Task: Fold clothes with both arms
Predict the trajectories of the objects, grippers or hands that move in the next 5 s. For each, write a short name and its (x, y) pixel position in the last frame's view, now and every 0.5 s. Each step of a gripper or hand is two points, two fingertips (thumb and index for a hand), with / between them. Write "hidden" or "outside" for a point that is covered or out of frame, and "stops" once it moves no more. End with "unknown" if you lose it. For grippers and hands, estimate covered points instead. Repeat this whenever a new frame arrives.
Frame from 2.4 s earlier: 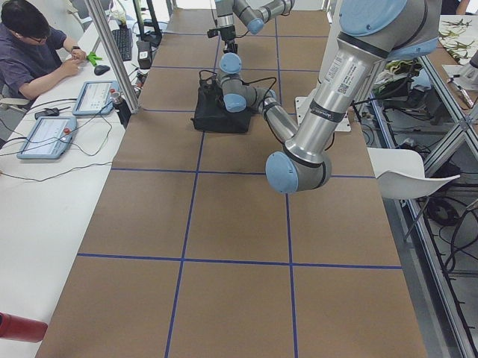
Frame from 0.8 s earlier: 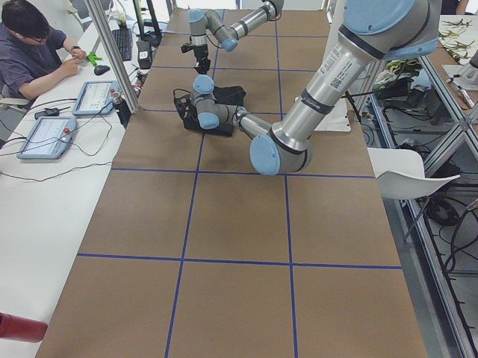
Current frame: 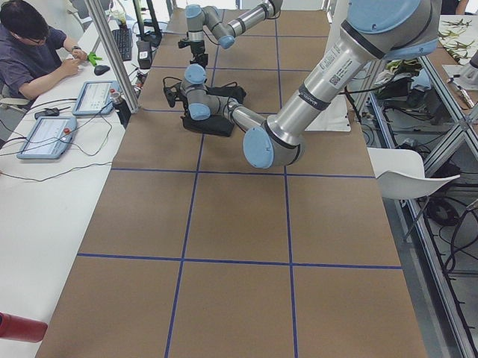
robot's left gripper: (186, 113)/(180, 98) (182, 113)/(175, 96) (183, 119)/(177, 101) (185, 130)/(180, 112) (187, 136)/(182, 119) (188, 138)/(182, 121) (188, 138)/(182, 121) (189, 138)/(183, 120) (189, 137)/(183, 119) (189, 134)/(183, 117) (189, 129)/(184, 111)
robot's right gripper: (201, 77)/(204, 75) (204, 82)/(211, 77) (218, 97)/(222, 90) (241, 112)/(240, 101) (238, 113)/(234, 100) (237, 115)/(231, 103) (238, 116)/(233, 105) (236, 114)/(233, 107) (232, 108)/(231, 107) (219, 93)/(219, 92) (207, 80)/(207, 79)

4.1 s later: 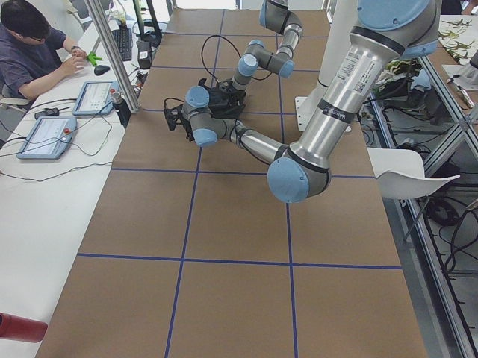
robot's left gripper: (189, 137)/(183, 119) (189, 133)/(183, 115) (189, 129)/(184, 111) (189, 127)/(184, 109) (188, 119)/(183, 101) (193, 106)/(190, 94) (186, 101)/(186, 101) (185, 108)/(185, 108) (190, 105)/(190, 105) (187, 112)/(187, 112) (174, 118)/(174, 118)
robot's right gripper: (230, 105)/(230, 105) (216, 89)/(215, 89) (207, 79)/(207, 79) (206, 82)/(205, 80) (203, 83)/(199, 73) (197, 73)/(194, 62) (194, 68)/(192, 58) stops

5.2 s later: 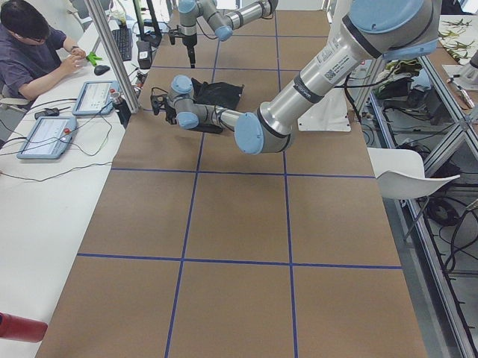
robot's left gripper: (168, 119)/(168, 119) (156, 123)/(156, 123) (152, 142)/(152, 132) (151, 177)/(158, 157) (147, 202)/(156, 182) (146, 213)/(157, 191) (154, 228)/(165, 207) (160, 248)/(175, 228) (186, 250)/(201, 229) (199, 253)/(210, 229) (204, 253)/(213, 228)
robot's right gripper: (194, 67)/(192, 57) (190, 60)/(188, 50) (191, 47)/(189, 38) (199, 34)/(196, 26) (208, 20)/(205, 12) (214, 14)/(212, 6) (224, 10)/(223, 2) (232, 8)/(231, 1) (236, 10)/(235, 5) (237, 11)/(237, 6) (240, 10)/(240, 5)

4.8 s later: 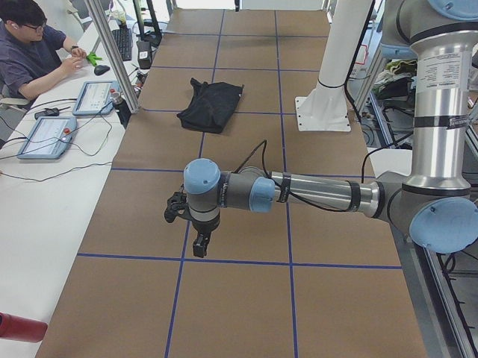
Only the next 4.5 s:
human hand on the left: (78, 58)/(83, 60) (77, 58)/(82, 60) (75, 57)/(81, 60) (79, 61)/(85, 65) (83, 74)/(89, 76) (83, 76)/(89, 78) (82, 75)/(88, 78) (81, 74)/(87, 77) (81, 70)/(86, 72) (81, 65)/(86, 67)

